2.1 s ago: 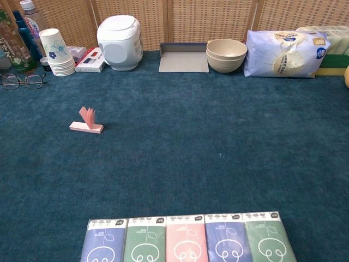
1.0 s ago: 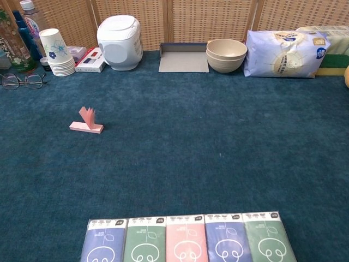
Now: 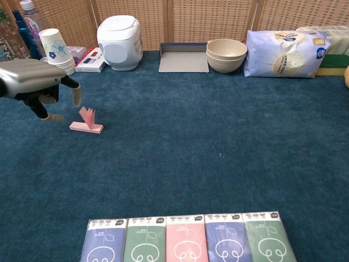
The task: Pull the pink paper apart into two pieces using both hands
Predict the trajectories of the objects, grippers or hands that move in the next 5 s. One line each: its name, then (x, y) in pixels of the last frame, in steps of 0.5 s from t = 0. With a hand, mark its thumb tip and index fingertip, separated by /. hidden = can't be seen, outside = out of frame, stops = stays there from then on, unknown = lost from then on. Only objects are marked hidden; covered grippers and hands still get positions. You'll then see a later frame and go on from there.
pink sticky note pad: (86, 125) (86, 125) (86, 125) (86, 125) (86, 125) (86, 125) (84, 125) (84, 120) (79, 101) (71, 77) (110, 72)
pink paper strip: (92, 120) (92, 120) (92, 120) (92, 120) (92, 120) (92, 120) (88, 120) (88, 116) (82, 95) (72, 69) (113, 66)
left robot hand: (63, 119)/(77, 105) (72, 127)/(84, 114) (74, 130)/(85, 117) (76, 130)/(85, 118) (76, 131)/(84, 120) (76, 131)/(83, 121) (75, 131)/(79, 123) (74, 124)/(79, 116) (69, 106)/(75, 96) (61, 83)/(70, 70) (99, 74)/(113, 62)

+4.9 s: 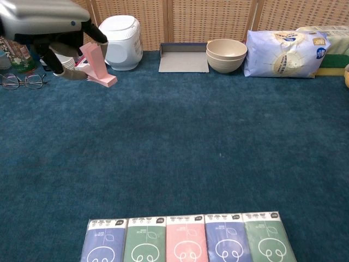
pink sticky note pad: (97, 73) (160, 72) (181, 78) (189, 82) (186, 85) (185, 89) (185, 90) (185, 91) (185, 92) stops
pink paper strip: (100, 65) (166, 66) (187, 71) (195, 76) (192, 80) (192, 84) (192, 85) (192, 86) (191, 87) (192, 88) (191, 90)
left robot hand: (87, 75)/(100, 63) (147, 70)/(164, 61) (167, 74)/(184, 65) (175, 79)/(191, 70) (172, 82)/(189, 73) (172, 85)/(188, 77) (172, 87)/(188, 78) (173, 88)/(188, 79) (173, 89)/(188, 80) (173, 90)/(188, 81) (172, 89)/(185, 79)
right robot hand: outside (316, 96)/(303, 44) (289, 97)/(272, 61) (249, 105)/(232, 76) (232, 103)/(214, 75) (218, 100)/(201, 73) (216, 102)/(199, 74) (210, 103)/(195, 74) (211, 104)/(195, 75) (210, 106)/(195, 76) (207, 108)/(193, 78)

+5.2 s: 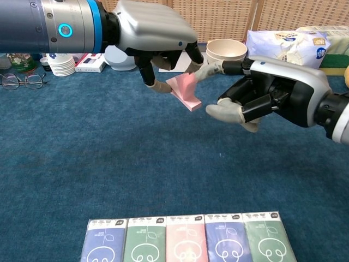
pink sticky note pad: (184, 93) (183, 96) (185, 100) (188, 102) (189, 103) (190, 104) (191, 105) (192, 107) (190, 108) (183, 108) (167, 107)
pink paper strip: (190, 90) (190, 92) (192, 97) (195, 100) (198, 100) (199, 101) (200, 103) (203, 105) (205, 105) (206, 107) (212, 115)
left robot hand: (171, 89)/(183, 78) (171, 91)/(181, 82) (173, 94)/(184, 86) (176, 97)/(187, 89) (177, 98)/(187, 91) (177, 100)/(187, 93) (178, 101)/(188, 95) (179, 102)/(190, 96) (177, 104)/(187, 98) (171, 106)/(181, 100) (159, 100)/(166, 97)
right robot hand: (207, 109)/(193, 79) (210, 107)/(195, 82) (208, 108)/(194, 87) (205, 109)/(192, 91) (204, 108)/(192, 93) (204, 107)/(194, 95) (203, 105)/(197, 97) (202, 105)/(203, 100) (203, 105)/(205, 101) (205, 105)/(208, 101) (214, 104)/(215, 99)

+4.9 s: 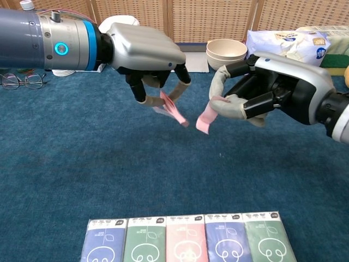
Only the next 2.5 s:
pink sticky note pad: (171, 109) (149, 97) (144, 119) stops
pink paper strip: (208, 116) (228, 111) (217, 157) stops
left robot hand: (164, 102)/(170, 99) (142, 91)/(147, 88) (130, 95)/(162, 76) (80, 86)/(111, 57) (15, 80)/(40, 44) outside
right robot hand: (210, 104)/(213, 100) (228, 103)/(222, 96) (246, 94)/(233, 58) (277, 87)/(265, 51) (310, 85)/(296, 51) outside

